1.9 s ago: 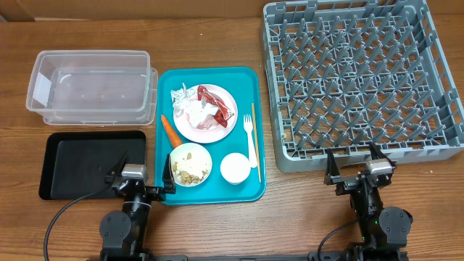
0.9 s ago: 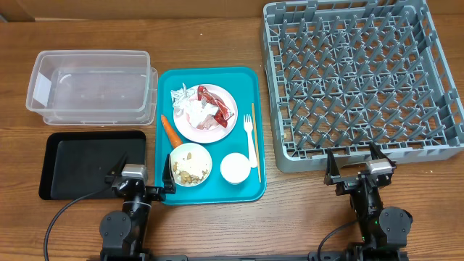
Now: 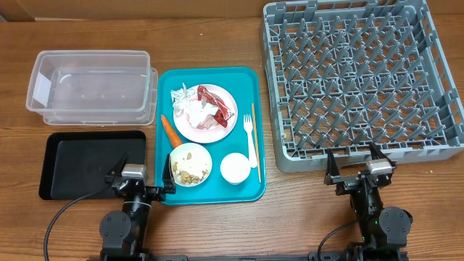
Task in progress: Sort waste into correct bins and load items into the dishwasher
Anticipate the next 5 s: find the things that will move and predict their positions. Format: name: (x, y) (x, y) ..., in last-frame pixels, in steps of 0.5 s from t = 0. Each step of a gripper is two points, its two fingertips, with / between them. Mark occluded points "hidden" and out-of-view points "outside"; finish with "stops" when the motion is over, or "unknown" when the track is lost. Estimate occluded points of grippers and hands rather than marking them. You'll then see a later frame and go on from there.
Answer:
robot's left gripper: (128, 153)/(167, 155) (128, 153)/(167, 155) (128, 153)/(167, 155) (128, 153)/(167, 155) (128, 153)/(167, 155) (128, 153)/(167, 155) (128, 153)/(167, 155) (140, 151)/(179, 163) (128, 135)/(172, 146) (140, 107)/(180, 109) (176, 120)/(201, 120)

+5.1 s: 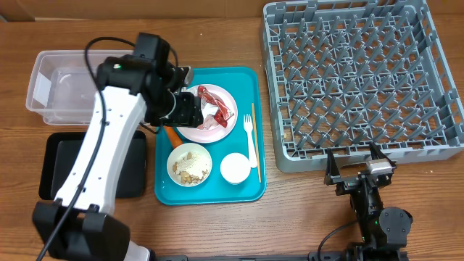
robot's left gripper: (179, 121)/(202, 121) (191, 115)/(221, 120) (204, 119)/(204, 119) (204, 107)/(204, 107) (192, 114)/(210, 117) (184, 113)/(200, 116) (188, 113)/(205, 117) (195, 120)/(209, 123) (197, 118)/(210, 121) (203, 122)/(203, 122) (195, 93)/(195, 93)

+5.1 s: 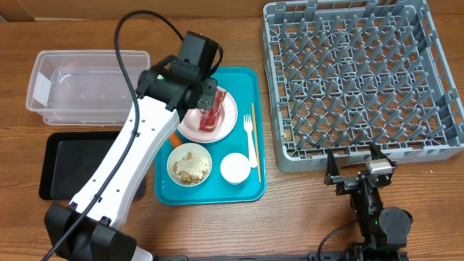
crumpled white napkin: hidden hidden hidden (81, 97) (86, 104) hidden hidden hidden (91, 104) stops
robot's left gripper: (194, 89)/(194, 89) (134, 88)/(134, 88) (78, 86)/(78, 86) (83, 91)/(83, 91) (67, 89)/(86, 79) (70, 68)/(85, 59) (142, 77)/(158, 71) (172, 80)/(195, 75) (180, 94)/(202, 88) (174, 96)/(198, 91) (173, 95)/(196, 91)

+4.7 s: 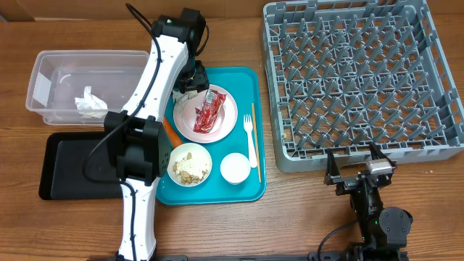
crumpled white napkin: (184, 99) (184, 99) (184, 99) (184, 99) (184, 99) (184, 99) (181, 102) (178, 85) (170, 66) (109, 75) (96, 82)
robot's left gripper: (172, 95)/(197, 91) (172, 96)/(195, 92) (171, 100)/(194, 96) (172, 99)/(195, 94) (171, 97)/(195, 92) (172, 100)/(194, 96) (177, 99)/(183, 98) (179, 91)/(179, 91) (167, 58)/(167, 58) (106, 70)/(106, 70) (95, 77)/(95, 76)

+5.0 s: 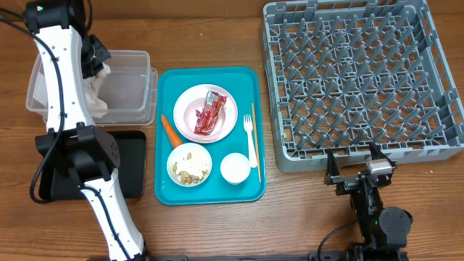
crumpled white napkin: (96, 82) (109, 92) (121, 102) stops
robot's left gripper: (95, 77)/(95, 76) (106, 93)/(115, 87) (106, 93)/(126, 82) (131, 64)/(155, 55) (201, 76)/(233, 83) (211, 88)/(245, 99) (215, 99)/(244, 107) (212, 106)/(240, 114) (217, 103)/(236, 108) (218, 106)/(227, 108) (220, 110)/(221, 110)

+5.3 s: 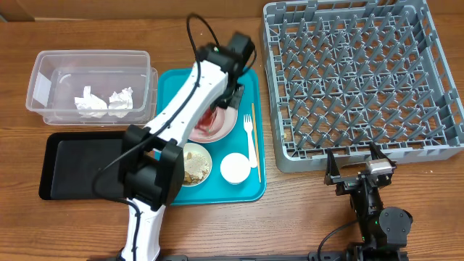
red snack wrapper: (209, 111) (180, 86) (125, 86) (106, 82) (107, 79) (109, 83) (107, 82) hidden (107, 82) stops
robot's left gripper: (219, 102)/(219, 102) (185, 67)/(185, 67) (109, 68)/(109, 68) (91, 71)/(91, 71) (93, 70)/(93, 69) (92, 69)/(92, 69) (118, 41)/(118, 41) (158, 86)/(158, 85) (186, 108)/(187, 108) (217, 125)/(217, 125) (194, 165)/(201, 166)

